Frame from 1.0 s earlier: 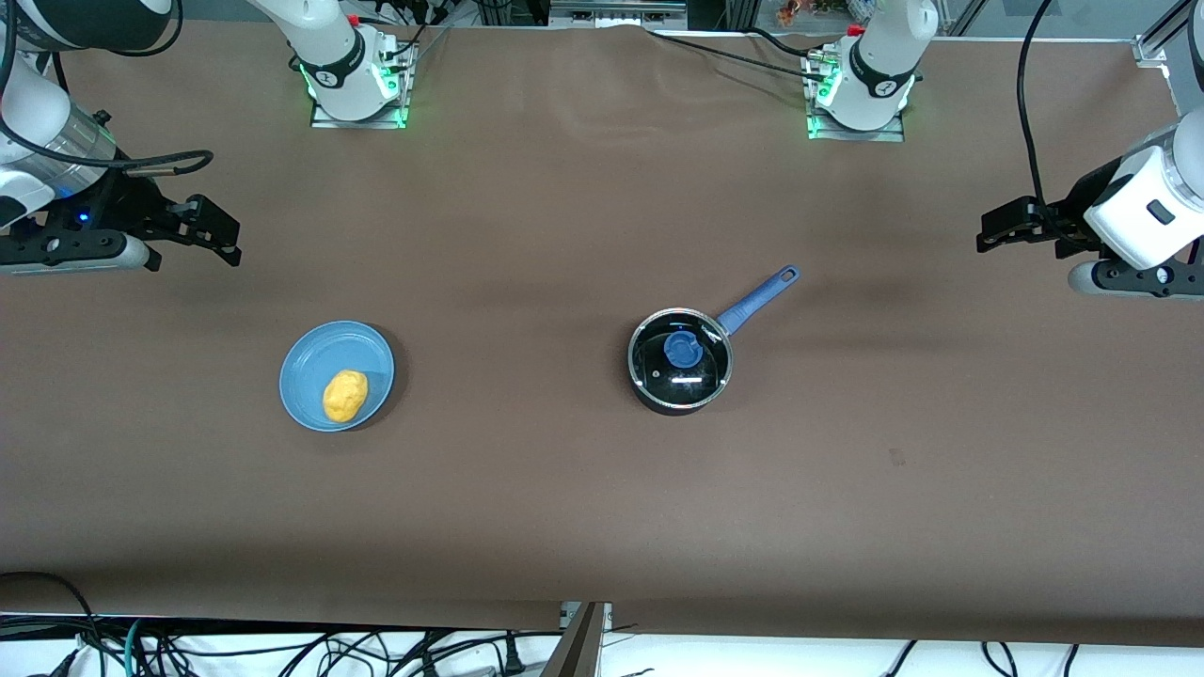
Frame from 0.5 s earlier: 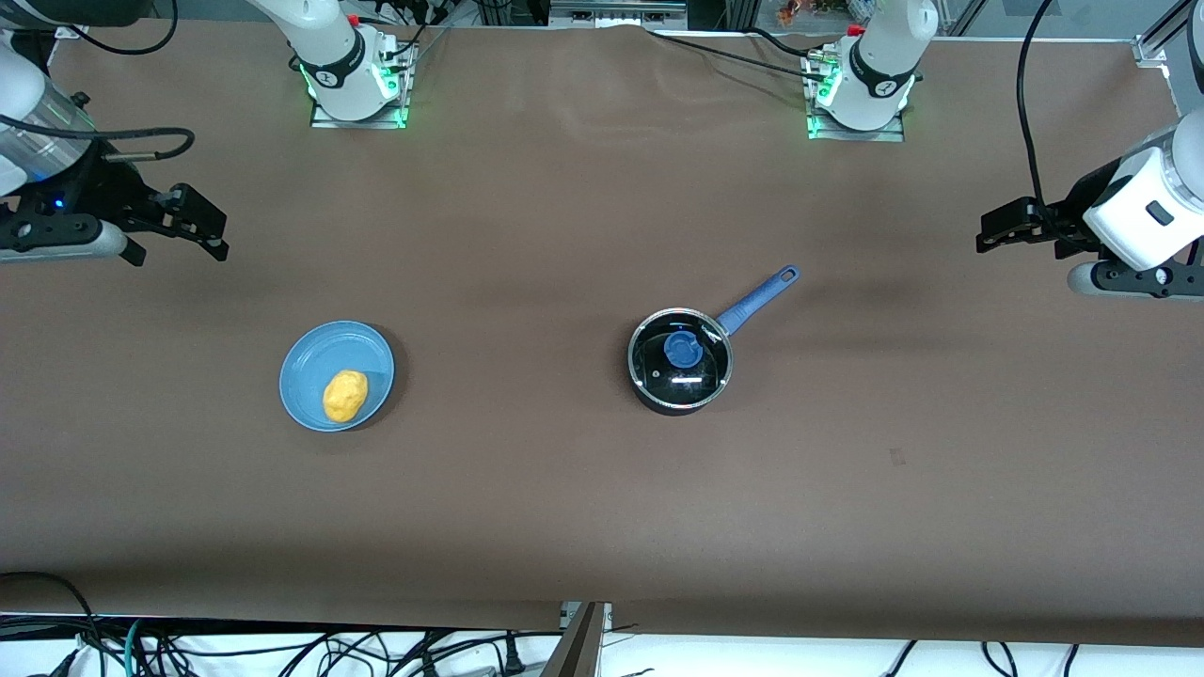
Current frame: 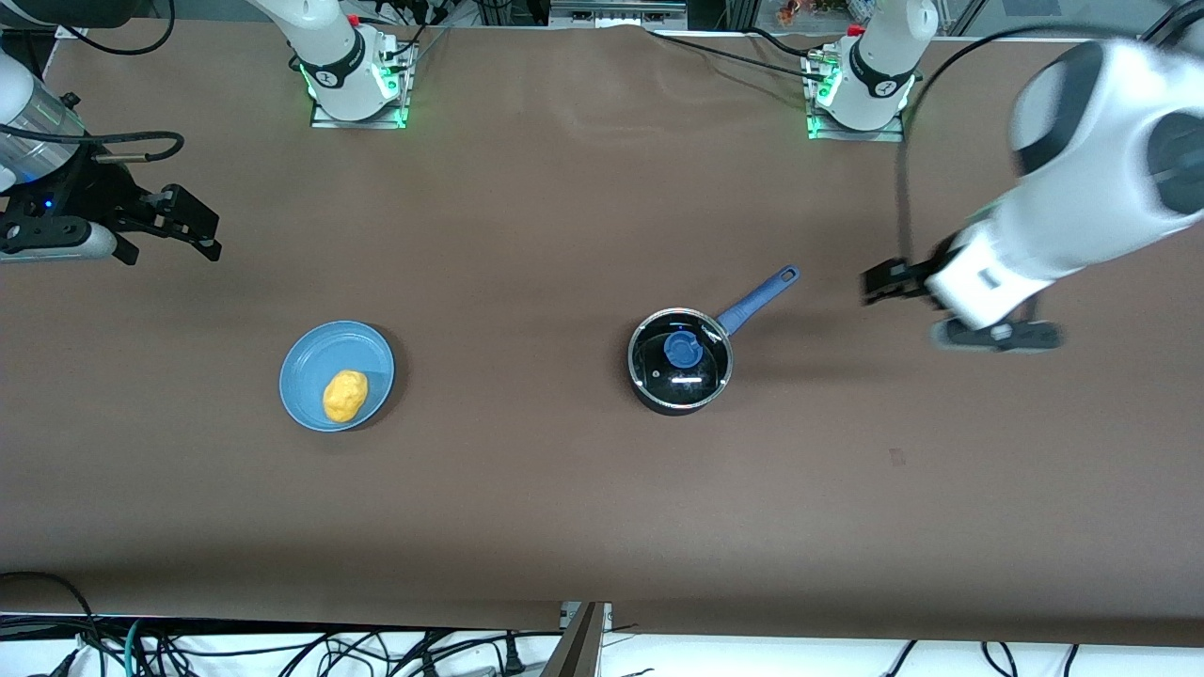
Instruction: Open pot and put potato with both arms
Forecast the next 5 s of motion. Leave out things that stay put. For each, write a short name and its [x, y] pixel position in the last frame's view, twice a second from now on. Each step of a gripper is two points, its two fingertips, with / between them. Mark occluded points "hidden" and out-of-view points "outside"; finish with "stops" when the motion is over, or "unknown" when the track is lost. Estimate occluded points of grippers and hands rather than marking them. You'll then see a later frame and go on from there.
glass lid with blue knob: [679, 357] [679, 357] [679, 357] [679, 357] [679, 357] [678, 357] [677, 357] [765, 367] [852, 376] [931, 382] [958, 369]
robot's left gripper: [864, 298]/[929, 301] [722, 333]/[779, 326] [669, 348]/[724, 339] [659, 346]/[713, 341] [648, 342]/[701, 338] [660, 346]/[699, 344] [661, 347]/[697, 346] [676, 354]/[715, 354] [819, 378]/[859, 390] [934, 365]/[971, 380] [967, 355]/[1000, 370]
robot's right gripper: [138, 258]/[213, 255] [142, 263]/[216, 260] [153, 272]/[225, 269] [156, 275]/[228, 273] [156, 275]/[228, 273] [156, 275]/[227, 273] [160, 278]/[231, 275] [210, 312]/[274, 310] [258, 357]/[315, 355] [295, 381]/[346, 381] [309, 397]/[357, 398]

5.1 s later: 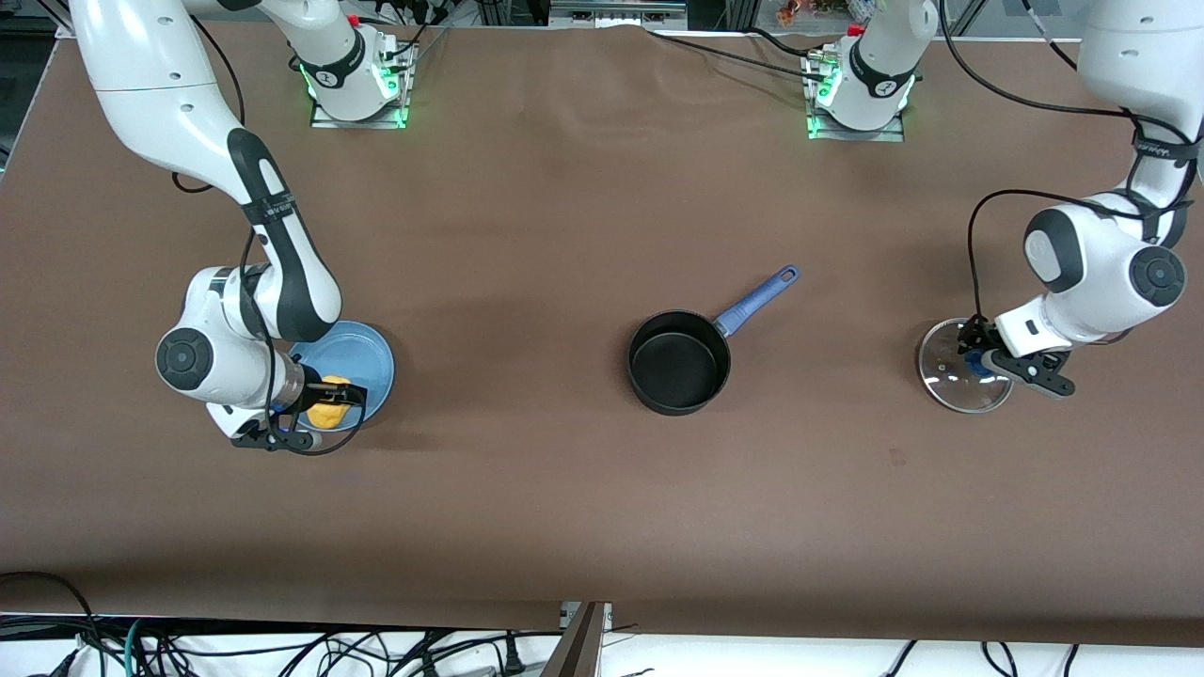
yellow potato: [329, 402] [335, 402] [459, 378] [583, 354] [655, 342] [656, 346] [661, 350] [671, 355] stops
robot's left gripper: [963, 351]/[995, 366] [958, 341]/[1005, 364] [945, 313]/[1004, 327] [991, 250]/[1063, 260] [986, 253]/[1058, 253] [974, 258]/[1045, 258] [968, 259]/[1038, 260] stops
robot's right gripper: [312, 397]/[359, 399] [321, 400]/[354, 401] [368, 381]/[401, 389] [554, 334]/[582, 354] [667, 339]/[690, 360] [661, 346]/[693, 377] [568, 351]/[607, 384] [393, 291]/[446, 303] [193, 251]/[260, 251] [177, 254]/[244, 250] [166, 256]/[237, 251]

